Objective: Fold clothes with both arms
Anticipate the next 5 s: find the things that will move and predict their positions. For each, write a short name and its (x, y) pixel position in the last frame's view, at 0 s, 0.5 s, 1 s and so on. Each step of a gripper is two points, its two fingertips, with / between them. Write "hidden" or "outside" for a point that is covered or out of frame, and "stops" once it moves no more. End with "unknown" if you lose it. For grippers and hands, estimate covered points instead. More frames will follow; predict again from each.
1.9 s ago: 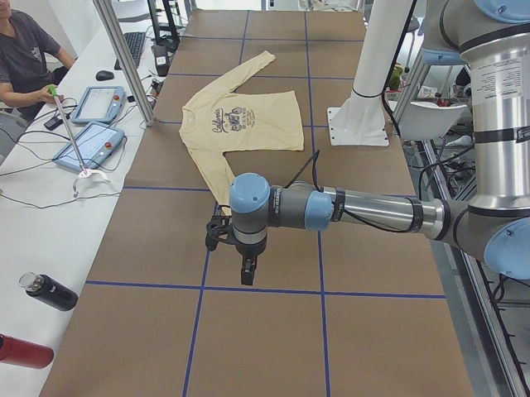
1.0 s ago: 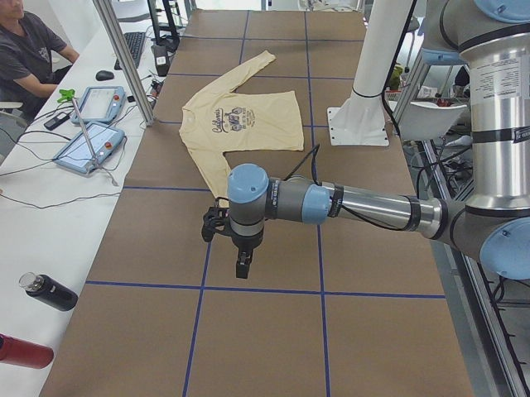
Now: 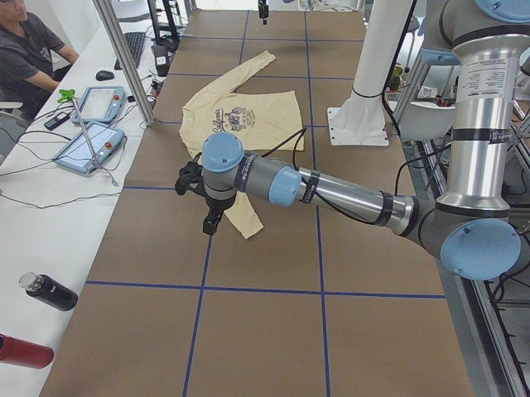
robot's right gripper: (265, 23)/(262, 17) (265, 40)/(259, 33) (266, 51)/(260, 44) (268, 53)/(263, 47) (268, 54)/(264, 49) (268, 55)/(264, 50) (268, 56)/(265, 52) (267, 55)/(267, 55) (266, 52)/(265, 51) (254, 46)/(254, 46) (241, 34)/(241, 34)

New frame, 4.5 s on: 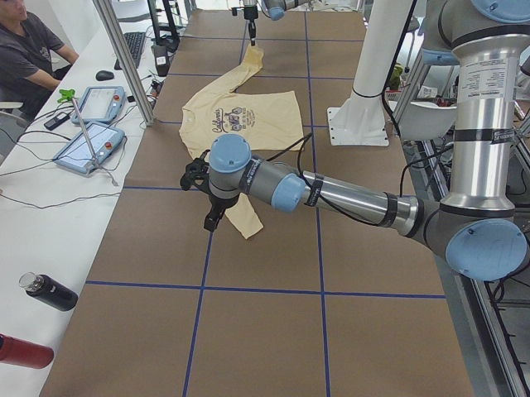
robot's left gripper: (214, 226)/(228, 201) (214, 227)/(228, 202) (214, 227)/(227, 201) (214, 227)/(226, 201) (212, 226)/(225, 201) (211, 226)/(224, 200) (210, 225)/(222, 199) (210, 224)/(222, 198) (210, 225)/(222, 198) (208, 218)/(218, 192) (211, 203)/(216, 178)
robot's right gripper: (254, 46)/(254, 45) (240, 33)/(240, 33) (225, 14)/(225, 14) (212, 38)/(212, 38) (203, 73)/(203, 73) (199, 89)/(199, 89) (209, 102)/(209, 102) (214, 107)/(214, 107) (213, 109)/(213, 106) (213, 107)/(214, 102) (220, 93)/(221, 86)

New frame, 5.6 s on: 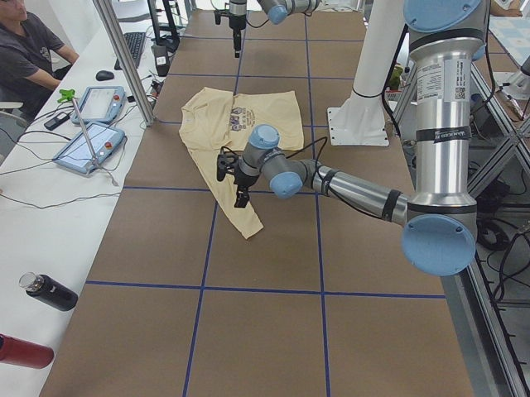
robot's left gripper: (237, 207)/(237, 186) (244, 232)/(243, 211) (245, 240)/(244, 220) (248, 240)/(248, 221) (248, 239)/(248, 223) (249, 239)/(249, 224) (249, 239)/(249, 224) (250, 237)/(250, 225) (250, 228)/(250, 228) (257, 206)/(257, 206) (251, 176)/(251, 176)
robot's right gripper: (238, 57)/(236, 48) (245, 45)/(244, 38) (246, 44)/(245, 37) (247, 44)/(245, 37) (247, 44)/(245, 37) (247, 44)/(245, 37) (247, 44)/(245, 37) (247, 44)/(245, 37) (247, 44)/(245, 37) (249, 43)/(248, 36) (253, 41)/(252, 33)

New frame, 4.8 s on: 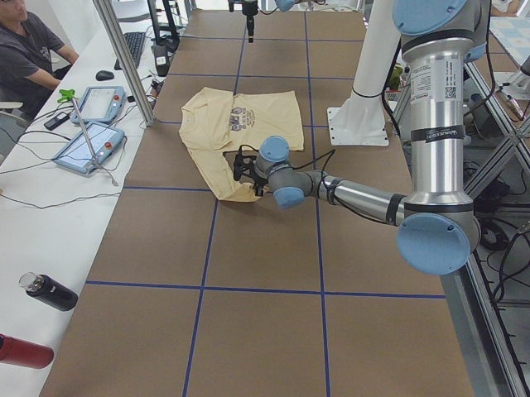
yellow long-sleeved shirt: (235, 131) (236, 128) (237, 126) (237, 124) stops
robot's left gripper: (256, 188)/(256, 188) (235, 150)/(235, 150) (220, 110)/(220, 110) (223, 79)/(223, 78) (229, 75)/(229, 75) (219, 71)/(219, 70) (225, 79)/(225, 79) (229, 86)/(228, 86) (229, 86)/(228, 83) (231, 84)/(229, 68) (240, 96)/(238, 77)
robot's right gripper: (251, 42)/(250, 35) (259, 38)/(257, 29) (262, 36)/(260, 28) (262, 37)/(260, 28) (262, 37)/(260, 28) (261, 38)/(260, 29) (261, 39)/(259, 30) (259, 40)/(258, 31) (259, 40)/(257, 32) stops

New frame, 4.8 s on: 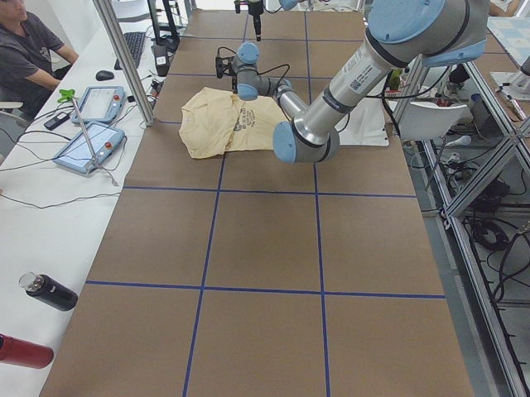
robot's left gripper: (235, 92)/(234, 73) (247, 103)/(245, 84) (257, 108)/(255, 89) stops
robot's right gripper: (259, 41)/(258, 33) (264, 52)/(264, 46) (280, 73)/(280, 66) (291, 86)/(290, 78) (293, 95)/(292, 86) (291, 98)/(290, 89) (291, 98)/(290, 89) (291, 97)/(291, 91) (291, 96)/(291, 91) (291, 93)/(291, 93) (292, 92)/(292, 92)

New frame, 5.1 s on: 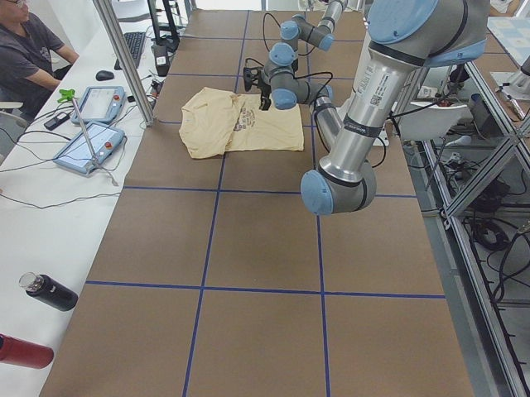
robot's left gripper: (261, 108)/(259, 89) (273, 121)/(271, 103) (290, 139)/(286, 122) (299, 149)/(294, 134) (300, 152)/(295, 138) (301, 153)/(297, 141) (300, 151)/(298, 144) (300, 146)/(299, 145) (299, 143)/(299, 143) (302, 149)/(299, 142) (302, 151)/(299, 143)

